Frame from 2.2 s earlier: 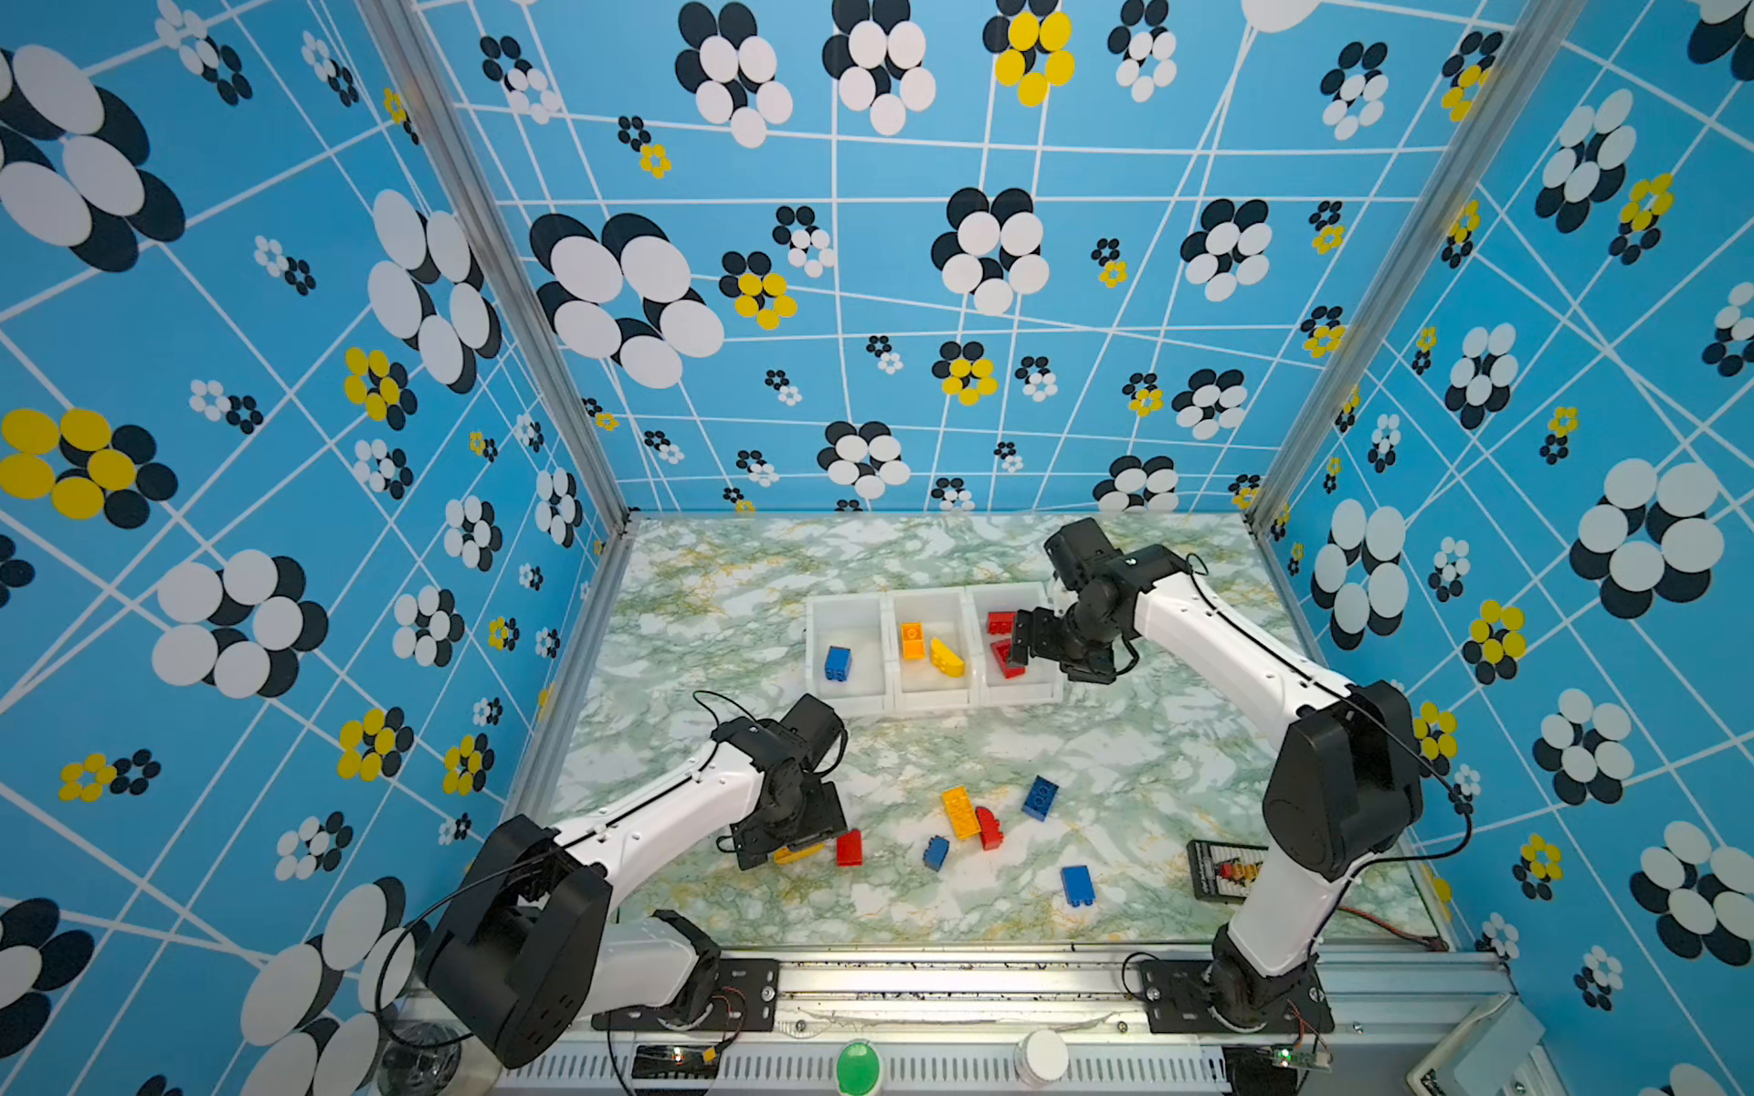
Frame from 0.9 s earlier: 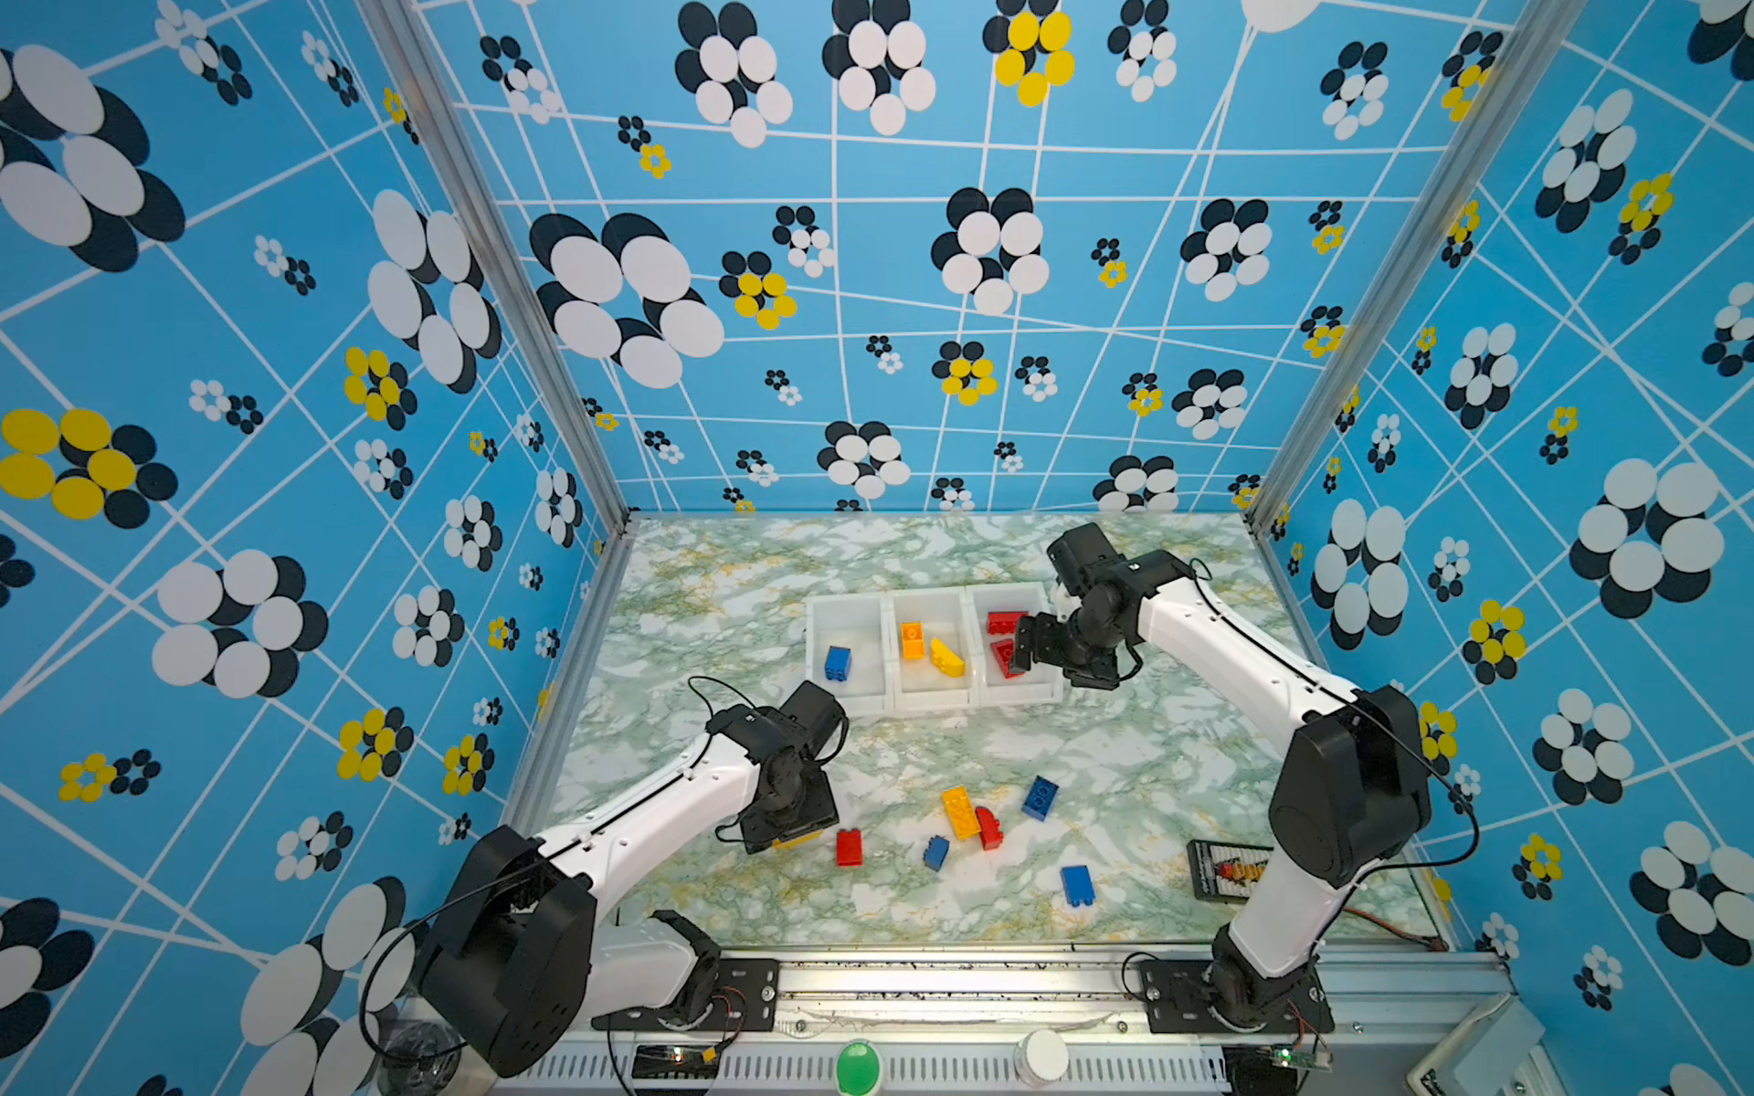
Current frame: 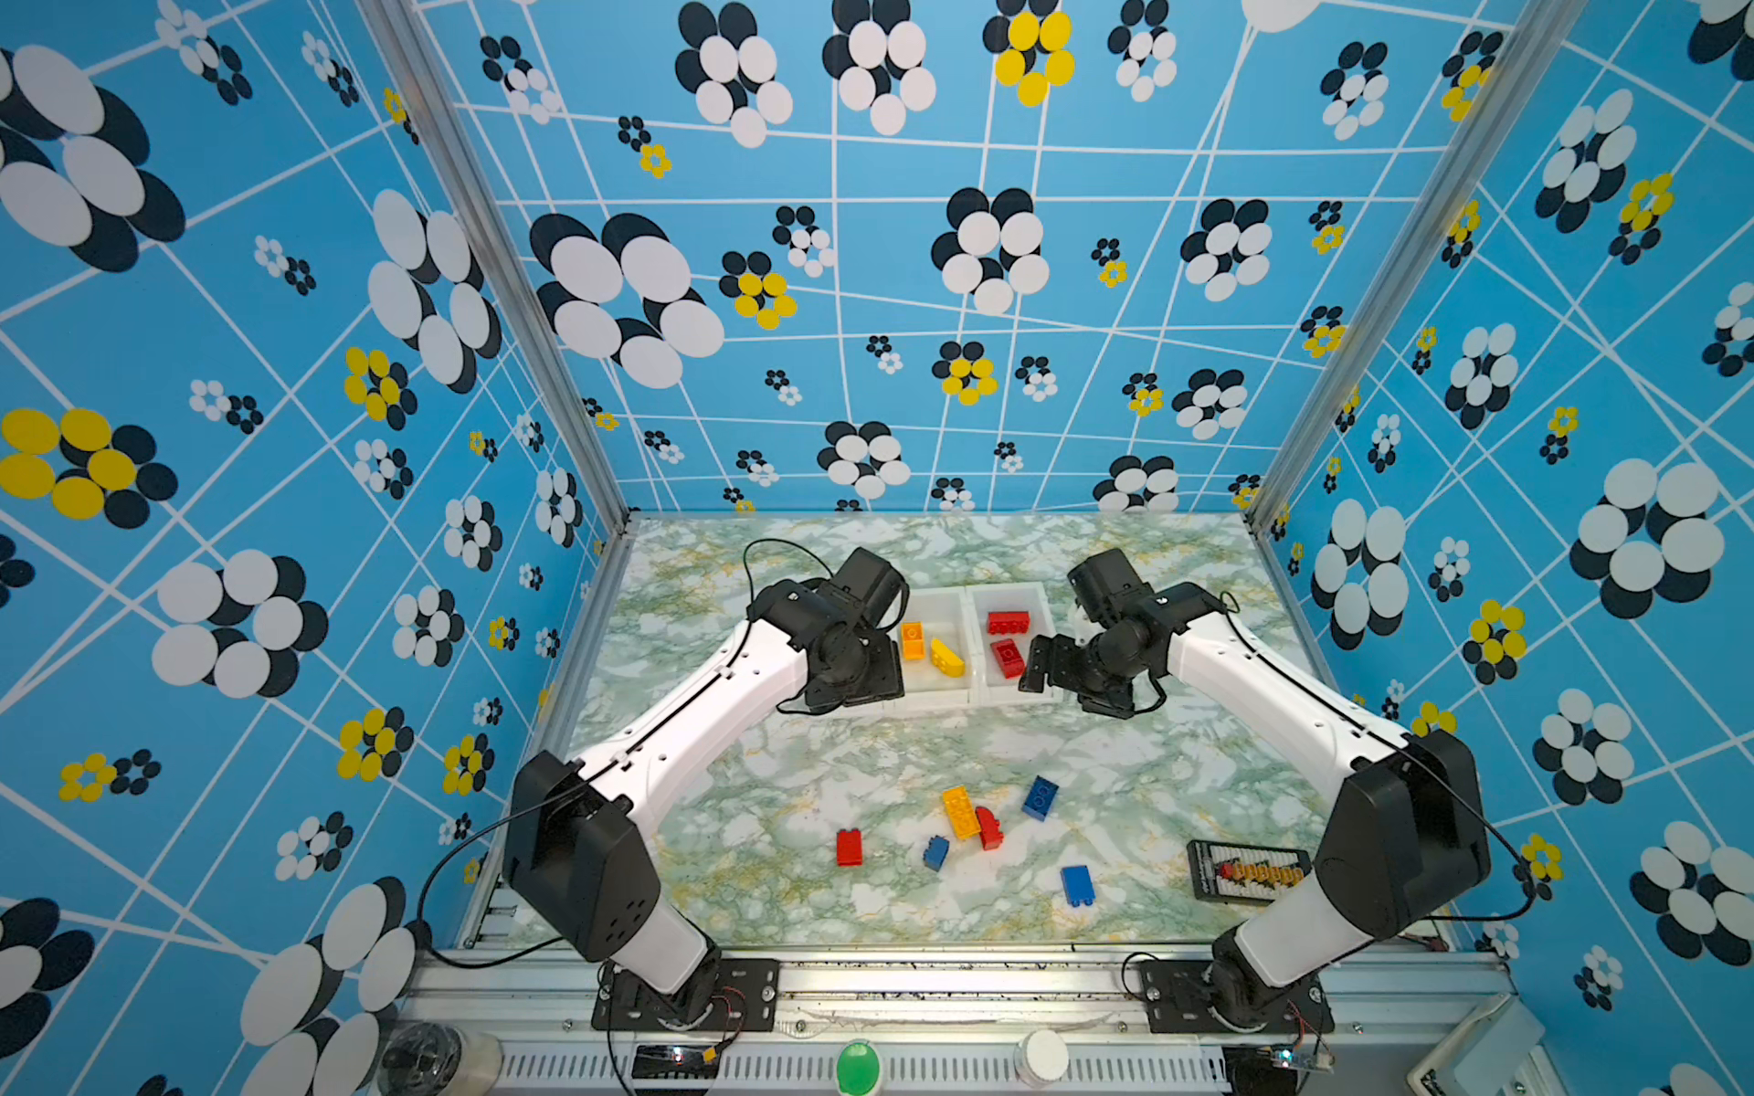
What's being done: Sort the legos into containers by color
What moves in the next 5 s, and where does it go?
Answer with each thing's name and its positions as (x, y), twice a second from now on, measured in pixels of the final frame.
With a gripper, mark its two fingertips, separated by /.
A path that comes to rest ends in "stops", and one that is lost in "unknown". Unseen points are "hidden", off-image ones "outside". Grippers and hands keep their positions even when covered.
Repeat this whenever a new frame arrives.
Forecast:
robot's left gripper: (845, 696)/(893, 687) (896, 647)/(943, 644) (917, 646)/(961, 646) (910, 651)/(966, 652) (907, 651)/(966, 651) (869, 667)/(931, 660) (809, 701)/(871, 684) (795, 718)/(857, 697) (788, 728)/(850, 706) (780, 741)/(842, 716) (770, 746)/(831, 718)
robot's right gripper: (1021, 686)/(1081, 706) (1035, 697)/(1095, 720) (1046, 694)/(1107, 719) (1048, 696)/(1109, 721) (1053, 715)/(1115, 743) (1033, 749)/(1095, 774) (1016, 785)/(1072, 803) (1016, 795)/(1063, 810) (1025, 798)/(1047, 805) (998, 749)/(1018, 754) (933, 695)/(954, 696)

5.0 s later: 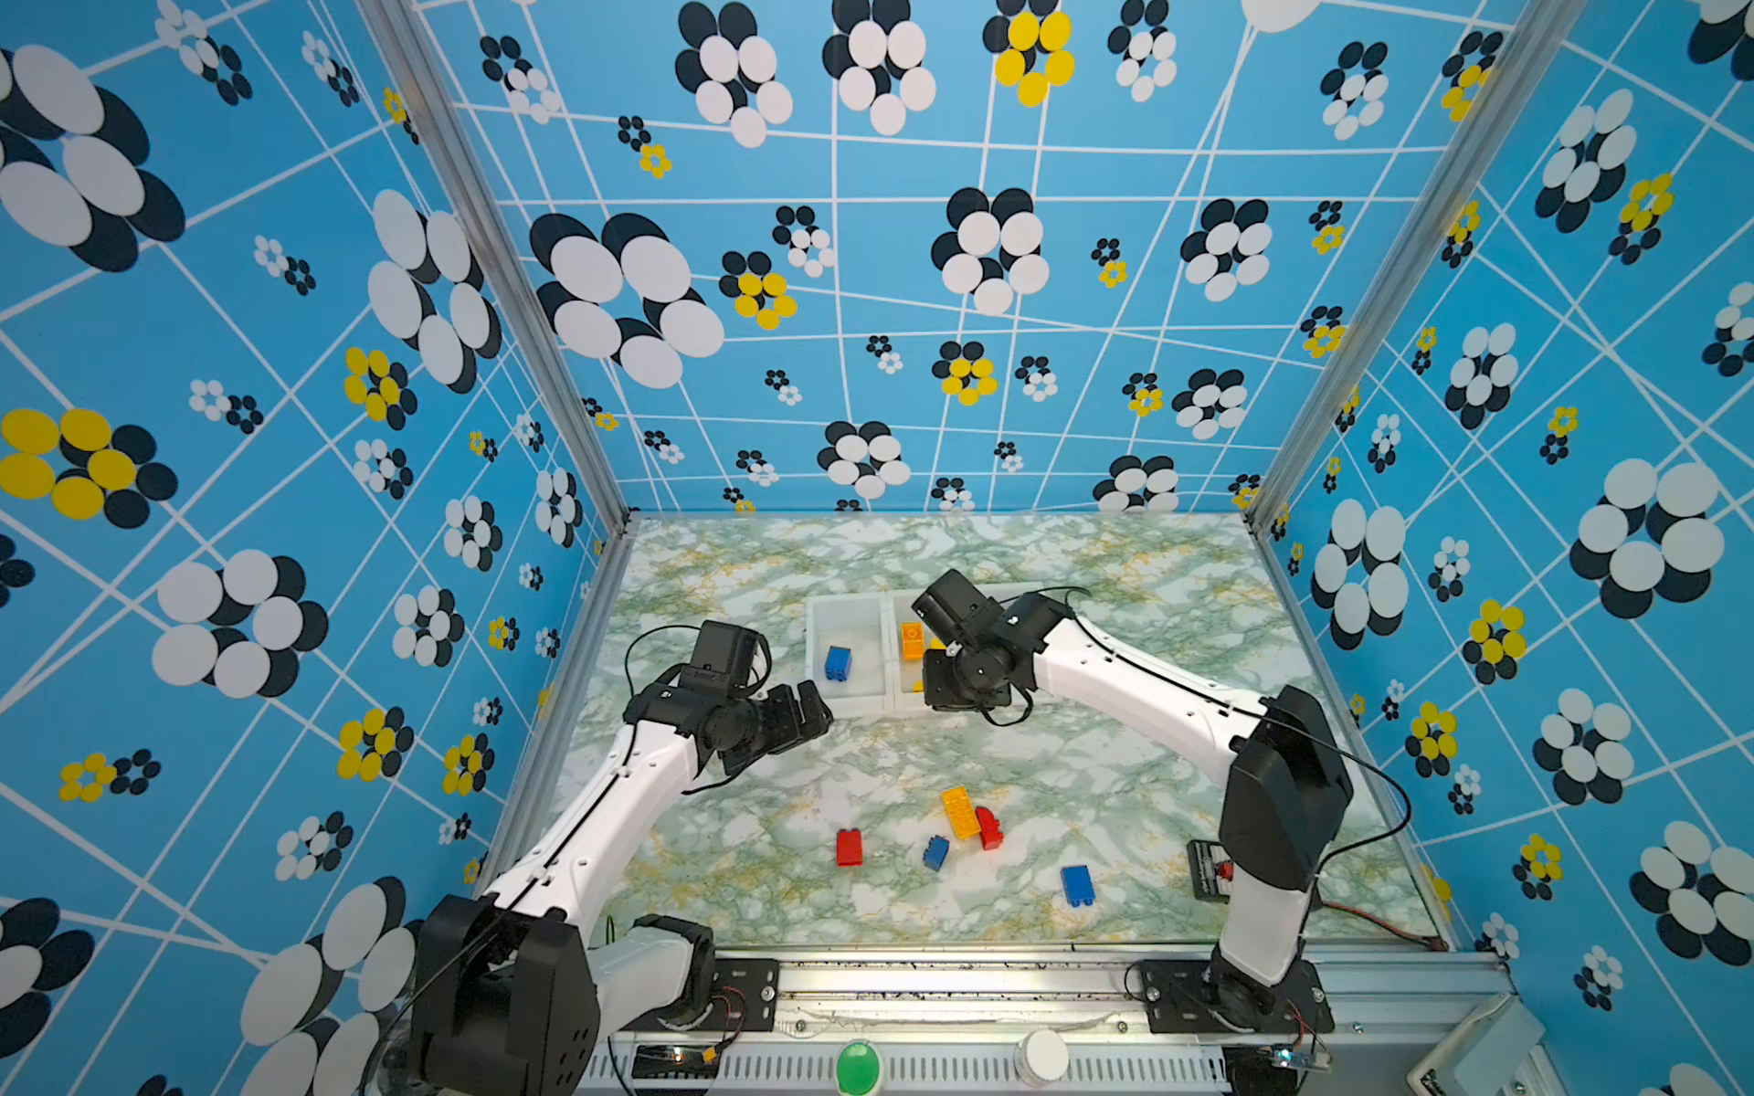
red lego brick: (850, 847) (850, 847) (850, 847) (850, 847) (850, 847) (850, 847) (850, 847) (850, 847) (850, 847) (854, 842) (872, 813)
robot's left gripper: (770, 746)/(831, 718) (769, 749)/(830, 720) (768, 750)/(829, 722) (766, 752)/(827, 723) (770, 754)/(832, 727) (787, 776)/(853, 756) (797, 825)/(864, 809) (809, 853)/(864, 844) (825, 849)/(870, 843) (835, 852)/(869, 847) (847, 839)/(872, 836)
robot's right gripper: (933, 695)/(954, 696) (876, 658)/(895, 656) (842, 647)/(862, 644) (837, 658)/(875, 651) (837, 655)/(877, 647) (868, 666)/(924, 657) (955, 720)/(1015, 719) (988, 738)/(1048, 741) (1001, 741)/(1061, 747) (1005, 738)/(1065, 745) (1014, 744)/(1074, 753)

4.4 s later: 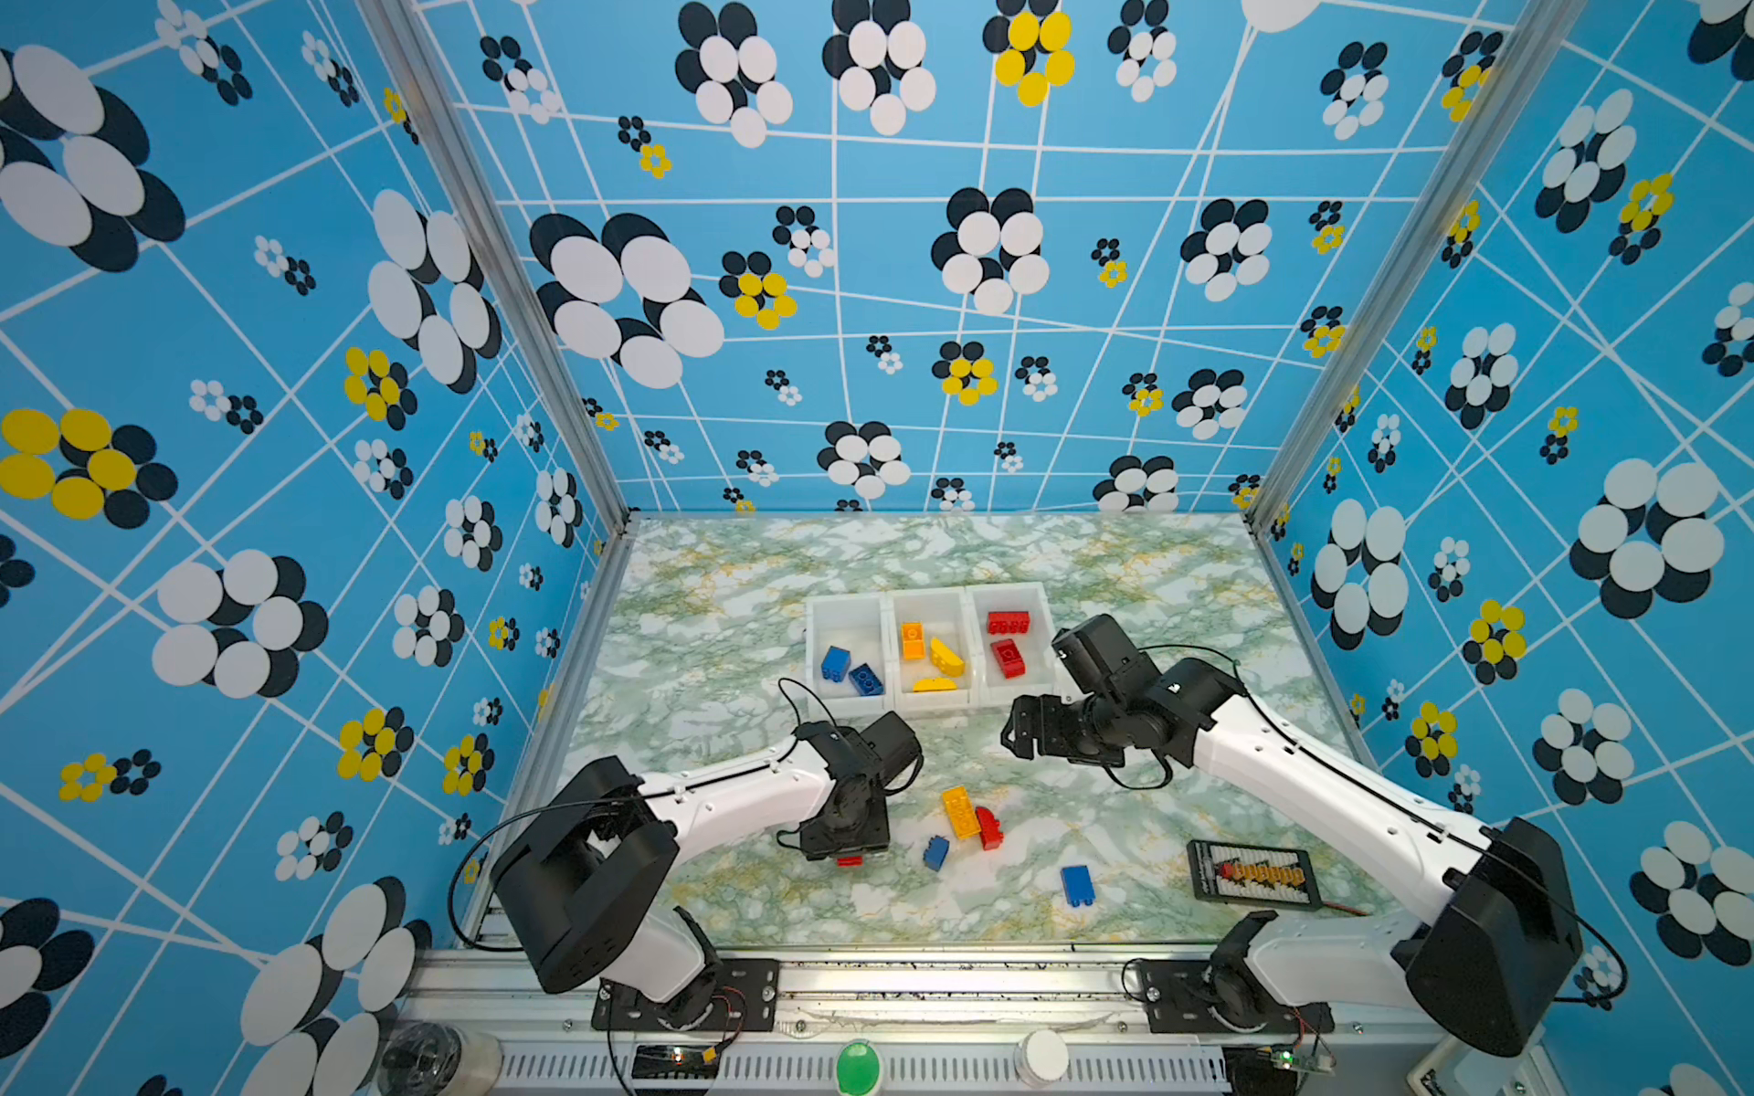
red lego brick: (850, 849) (867, 821) (885, 792) hidden hidden hidden hidden (995, 669) stops
robot's left gripper: (832, 850)/(871, 844) (841, 849)/(867, 846) (874, 793)/(899, 791) (933, 718)/(958, 719) (994, 657)/(1018, 659) (1003, 636)/(1026, 638) (989, 636)/(1013, 638) (985, 630)/(1021, 632) (989, 624)/(1032, 627) (962, 636)/(1013, 634) (890, 670)/(945, 662)
robot's right gripper: (1004, 739)/(1064, 746) (1010, 739)/(1070, 747) (1027, 755)/(1088, 766) (1053, 765)/(1115, 784) (1058, 763)/(1120, 784) (1061, 762)/(1123, 783) (1063, 764)/(1126, 787) (1063, 765)/(1126, 787) (1062, 768)/(1125, 790) (1061, 819)/(1129, 831) (1062, 859)/(1125, 863)

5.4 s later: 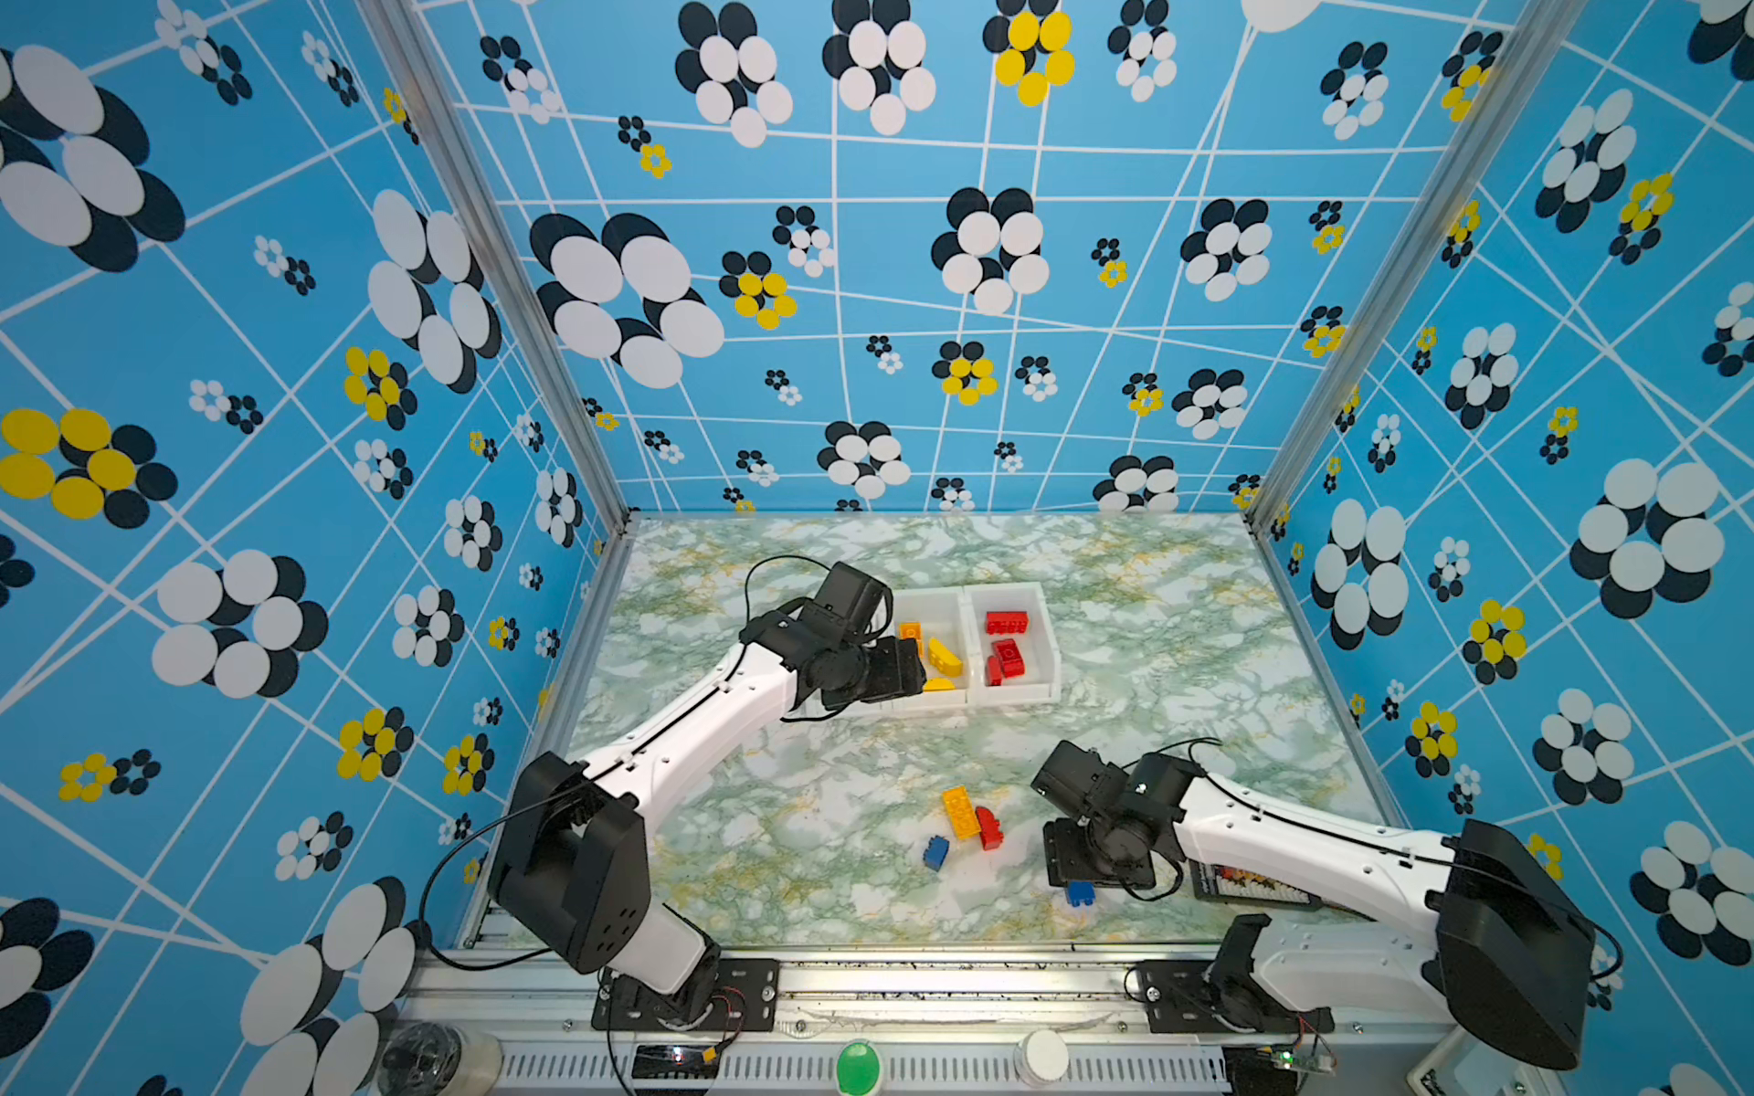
blue lego brick: (1077, 885) (1077, 885) (1077, 888) hidden hidden hidden hidden hidden (866, 655) stops
robot's left gripper: (869, 689)/(925, 677) (852, 702)/(909, 688) (842, 710)/(900, 694) (823, 715)/(882, 696) (799, 736)/(858, 714) (790, 747)/(850, 723) (781, 759)/(841, 734) stops
robot's right gripper: (1053, 872)/(1108, 874) (1051, 877)/(1095, 878) (1063, 882)/(1087, 883) (1045, 846)/(1069, 847) (977, 765)/(999, 763) (901, 681)/(921, 677) (853, 649)/(872, 644) (839, 647)/(857, 642) (841, 641)/(866, 635) (843, 641)/(872, 635) (881, 664)/(925, 655)

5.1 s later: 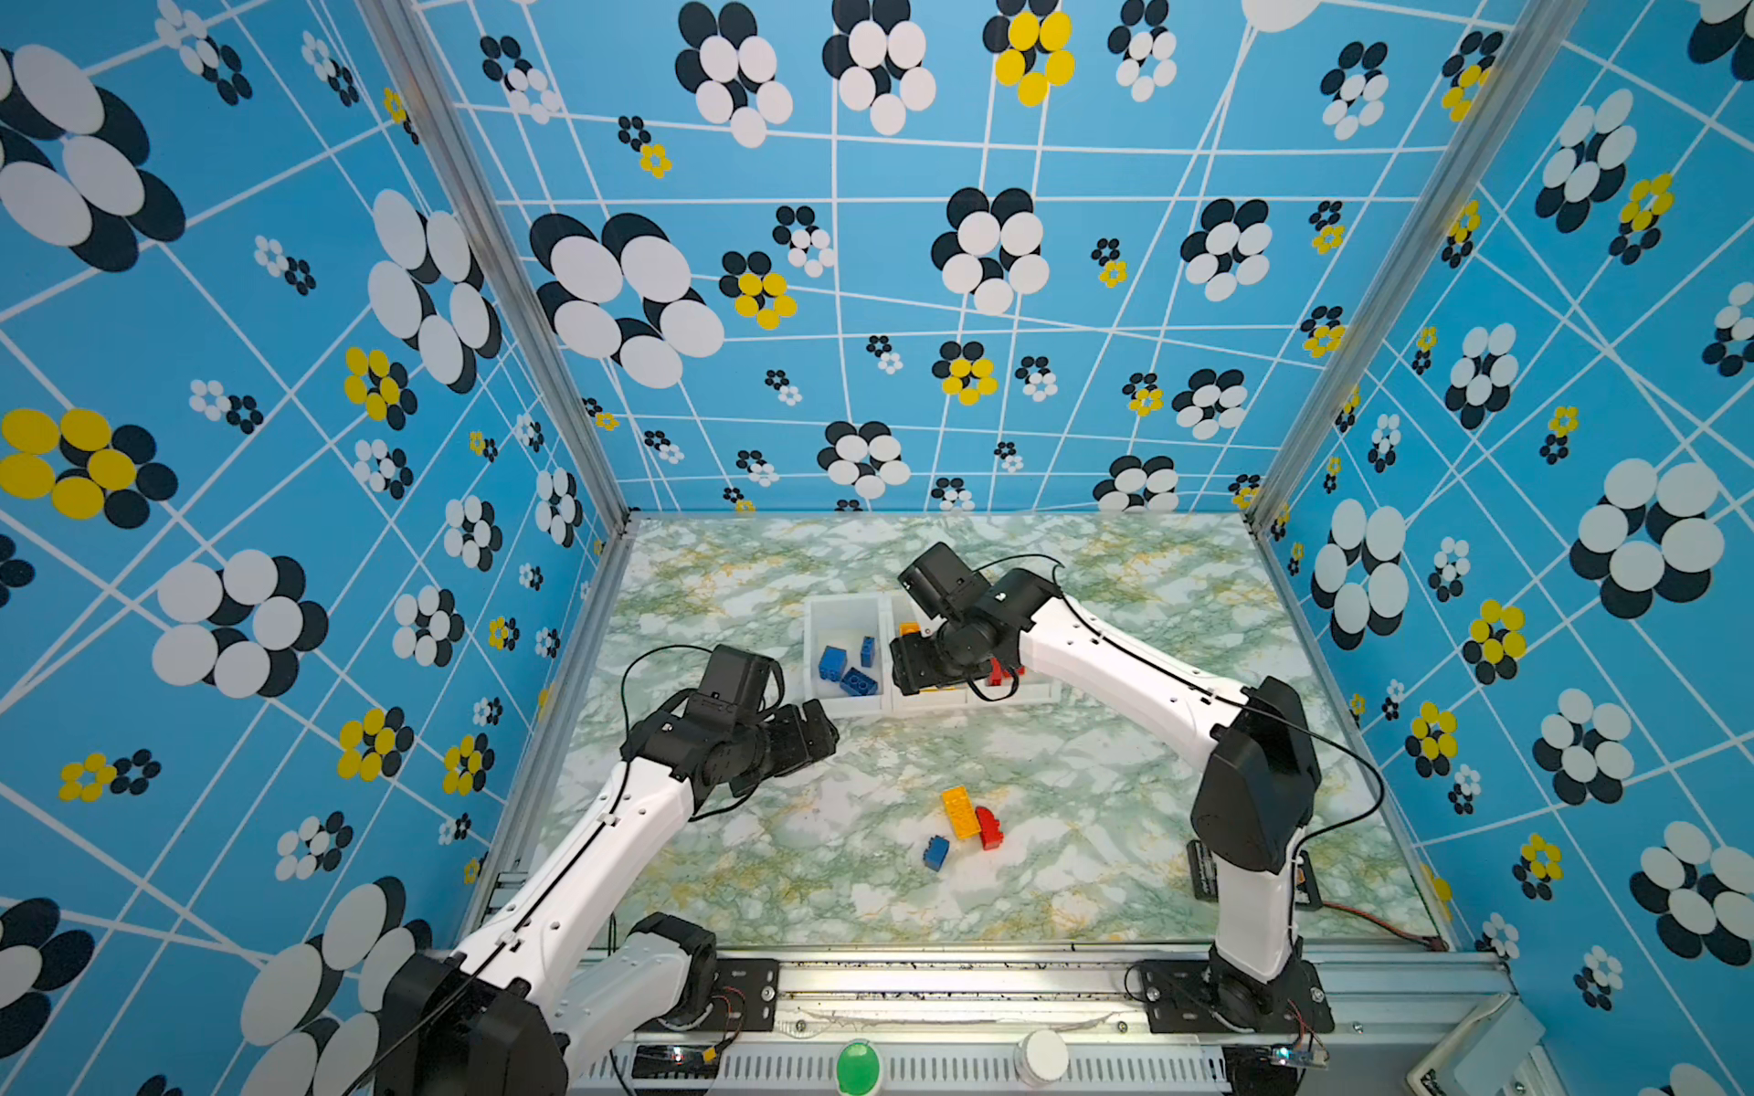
wide yellow lego brick: (959, 814) (959, 814) (959, 814) (960, 814) (962, 814) (962, 796) (960, 717) (946, 655) (932, 630) (937, 633) (946, 638)
robot's right gripper: (895, 678)/(940, 669) (944, 760)/(990, 749) (935, 796)/(977, 782) (936, 805)/(972, 792) (944, 803)/(964, 796) (943, 796)/(963, 789) (940, 710)/(961, 706) (928, 637)/(947, 633) (919, 618)/(937, 614) (920, 608)/(947, 601) (928, 627)/(962, 618)

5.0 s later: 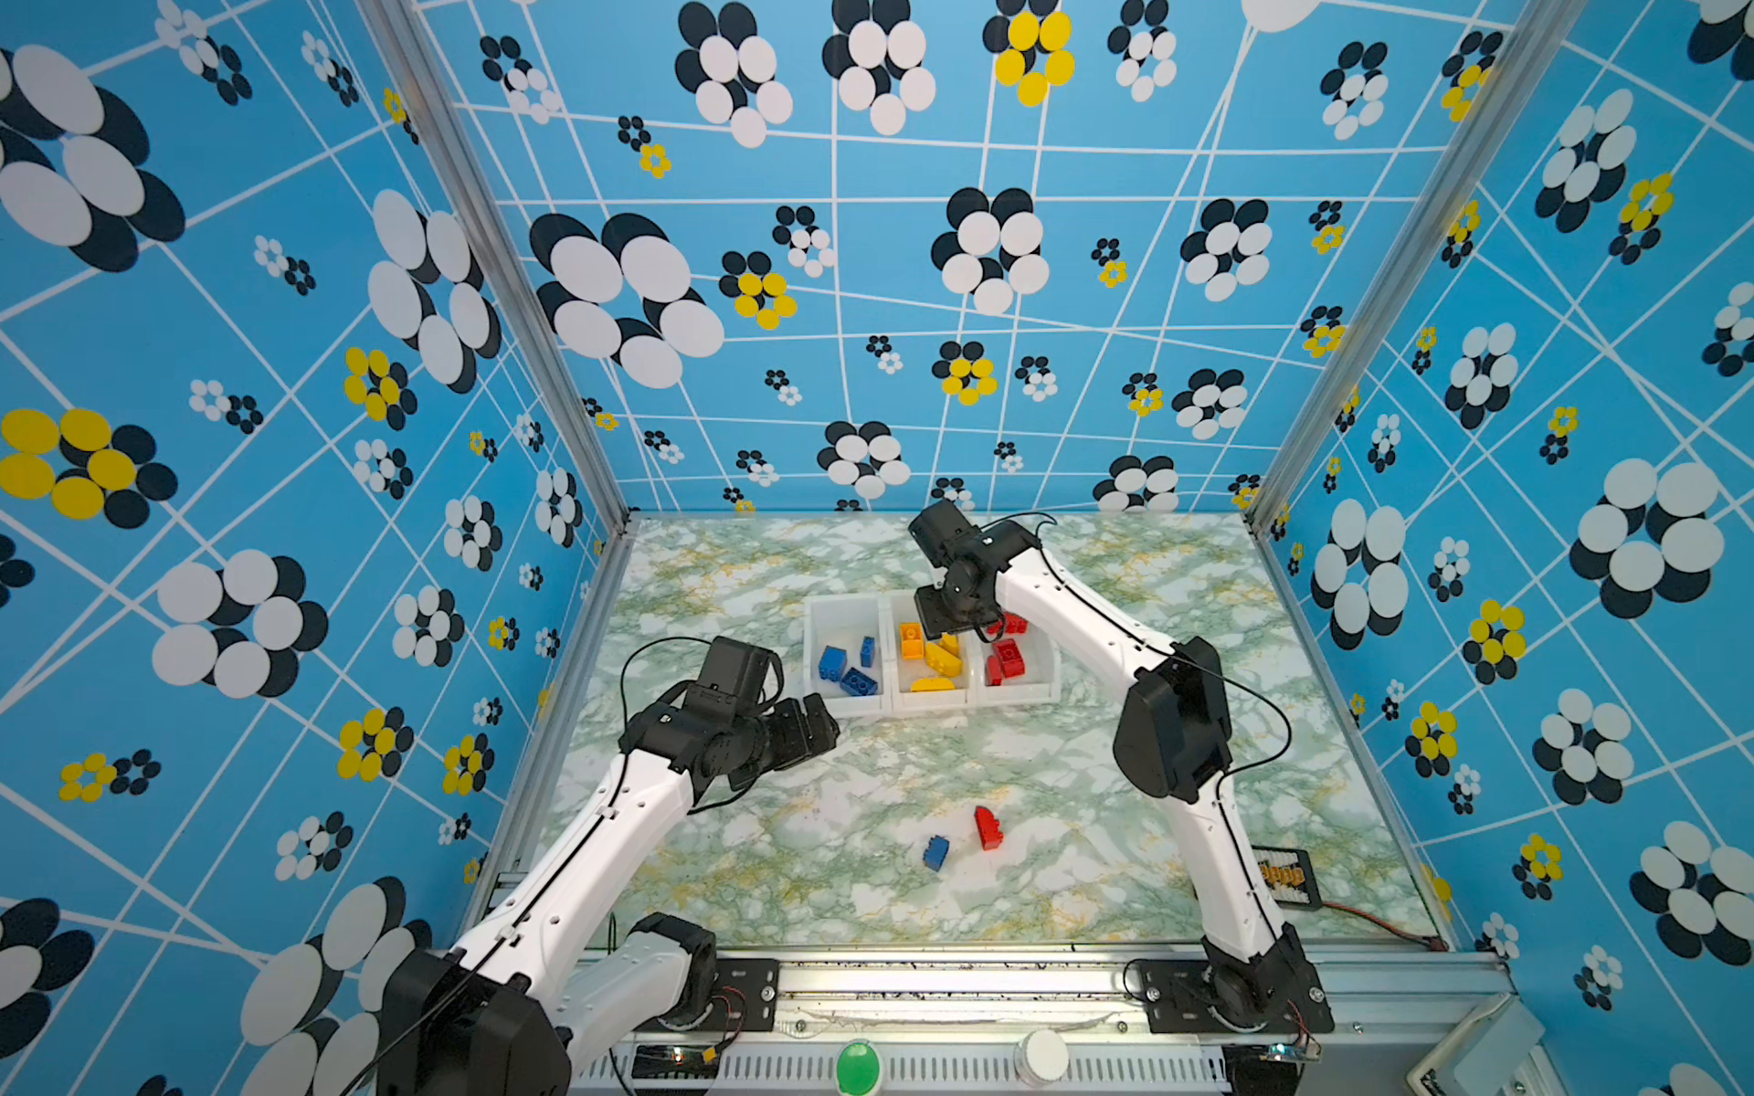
red sloped lego brick: (987, 827) (987, 827) (987, 827) (987, 827) (987, 827) (989, 827) (1004, 786) (1028, 718) (1025, 690) (1022, 661) (1020, 647)
robot's right gripper: (928, 627)/(962, 618) (952, 704)/(997, 692) (974, 794)/(1021, 782) (970, 823)/(1012, 810) (974, 831)/(1004, 821) (979, 827)/(995, 822) (994, 807)/(1010, 802) (1021, 713)/(1037, 710) (1020, 634)/(1035, 632) (1011, 618)/(1025, 614) (1013, 632)/(1038, 624)

